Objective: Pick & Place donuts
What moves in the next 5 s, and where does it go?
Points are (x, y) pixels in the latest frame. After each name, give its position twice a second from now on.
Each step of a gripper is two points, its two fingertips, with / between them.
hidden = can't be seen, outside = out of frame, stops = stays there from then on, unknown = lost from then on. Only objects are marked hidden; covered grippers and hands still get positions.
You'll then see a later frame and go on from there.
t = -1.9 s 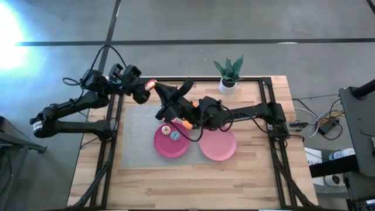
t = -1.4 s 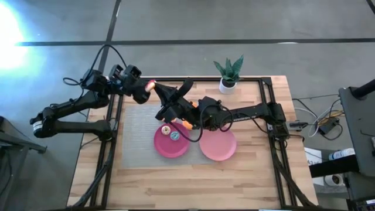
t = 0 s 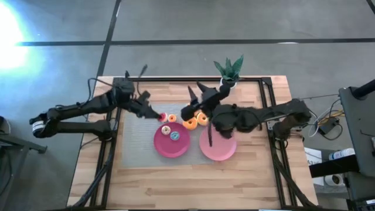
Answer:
small red donut: (163, 117) (161, 133) (159, 133) (161, 139) stops
small yellow donut: hidden (163, 117) (163, 117) (163, 117) (163, 117) (163, 117) (163, 117) (163, 117) (163, 116) (164, 113) (166, 108)
robot's left gripper: (162, 118)/(162, 118) (160, 133)/(160, 133) (158, 133)/(158, 133) (160, 139)/(160, 139) (162, 139)/(163, 139) (161, 140)/(164, 142) (154, 123)/(158, 126) (156, 115)/(160, 117) (160, 116)/(163, 118) (163, 114)/(163, 114) (160, 105)/(160, 105)
robot's right gripper: (189, 87)/(196, 83) (189, 101)/(194, 98) (187, 96)/(192, 93) (188, 93)/(193, 90) (189, 93)/(193, 90) (189, 94)/(193, 91) (190, 93)/(194, 90) (190, 92)/(195, 89) (191, 92)/(195, 89) (191, 92)/(196, 89) (188, 97)/(192, 94)

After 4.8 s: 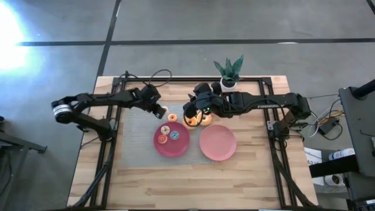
small yellow donut: (164, 110) (168, 107) (173, 104) (176, 103) (177, 104) (179, 109) (178, 122) (174, 135) hidden hidden hidden
robot's left gripper: (162, 110)/(162, 110) (157, 102)/(157, 102) (166, 102)/(166, 102) (174, 101)/(174, 101) (174, 103)/(174, 103) (170, 105)/(171, 108) (155, 112)/(158, 115) (149, 129)/(152, 131) stops
robot's right gripper: (190, 95)/(194, 92) (181, 103)/(183, 101) (174, 105)/(179, 100) (176, 106)/(180, 102) (177, 106)/(180, 103) (180, 107)/(180, 107) (183, 127)/(183, 127) (179, 139)/(179, 138) (182, 142)/(182, 142) (182, 138)/(182, 138) (182, 142)/(182, 142)

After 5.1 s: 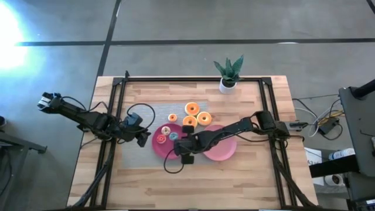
small pink-iced donut: (172, 118) (172, 118) (172, 118) (172, 118) (172, 118) (172, 118) (173, 118) (171, 114) (170, 110) (168, 108) (175, 108)
robot's left gripper: (148, 131)/(151, 133) (148, 130)/(150, 133) (148, 129)/(151, 132) (159, 119)/(161, 121) (171, 111)/(173, 113) (171, 113)/(174, 115) (170, 115)/(172, 117) (174, 113)/(174, 113) (169, 109)/(169, 109) (167, 106)/(167, 106) (175, 106)/(175, 106)
robot's right gripper: (181, 144)/(181, 144) (180, 151)/(180, 144) (178, 143)/(180, 134) (193, 132)/(196, 124) (203, 126)/(209, 119) (204, 124)/(209, 117) (204, 122)/(209, 115) (204, 122)/(209, 116) (189, 123)/(194, 117) (177, 113)/(181, 110) (177, 112)/(182, 109)

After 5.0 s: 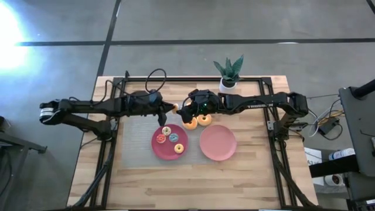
small pink-iced donut: (175, 108) (178, 109) (179, 110) (180, 118) (181, 129) hidden hidden hidden hidden (162, 146) hidden
robot's left gripper: (175, 106)/(175, 106) (177, 109)/(177, 109) (178, 109)/(178, 109) (168, 115)/(170, 119) (153, 124)/(155, 128) (149, 129)/(151, 132) stops
robot's right gripper: (177, 112)/(182, 109) (177, 110)/(182, 107) (180, 112)/(183, 111) (182, 115)/(183, 115) (180, 135)/(180, 135) (168, 144)/(168, 144) (166, 145)/(166, 145) (166, 147)/(166, 147) (166, 151)/(166, 146) (166, 146)/(165, 140) (164, 156)/(162, 150)

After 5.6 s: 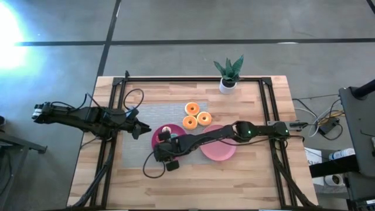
small pink-iced donut: hidden hidden hidden (156, 130) (152, 109) (152, 102) (153, 96) (155, 93) (154, 93) (154, 96) (154, 101)
robot's left gripper: (149, 127)/(151, 130) (149, 126)/(151, 129) (149, 126)/(151, 129) (147, 124)/(149, 127) (143, 113)/(145, 118) (148, 109)/(150, 113) (148, 103)/(151, 107) (148, 97)/(153, 102) (151, 95)/(156, 100) (153, 95)/(156, 98) (153, 98)/(153, 98)
robot's right gripper: (162, 154)/(161, 149) (163, 153)/(162, 149) (160, 149)/(160, 149) (158, 133)/(158, 133) (151, 109)/(151, 109) (152, 100)/(152, 100) (154, 95)/(154, 95) (156, 91)/(156, 92) (155, 93)/(155, 93) (154, 94)/(154, 94) (156, 97)/(157, 98)

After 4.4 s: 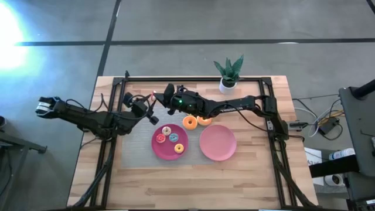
small pink-iced donut: (154, 96) (154, 96) (158, 120) (162, 140) (164, 146) (163, 148) stops
robot's left gripper: (152, 95)/(156, 99) (153, 98)/(153, 98) (159, 121)/(159, 121) (162, 144)/(162, 144) (163, 147)/(163, 147) (162, 147)/(162, 152) (154, 139)/(154, 144) (149, 123)/(150, 127) (148, 118)/(149, 123) (147, 116)/(149, 120) (147, 115)/(149, 119)
robot's right gripper: (154, 94)/(154, 94) (155, 97)/(156, 97) (169, 96)/(174, 95) (181, 96)/(187, 95) (180, 100)/(186, 99) (184, 103)/(189, 101) (203, 118)/(209, 115) (207, 119)/(212, 116) (206, 117)/(211, 115) (206, 119)/(211, 117) (205, 116)/(205, 115)

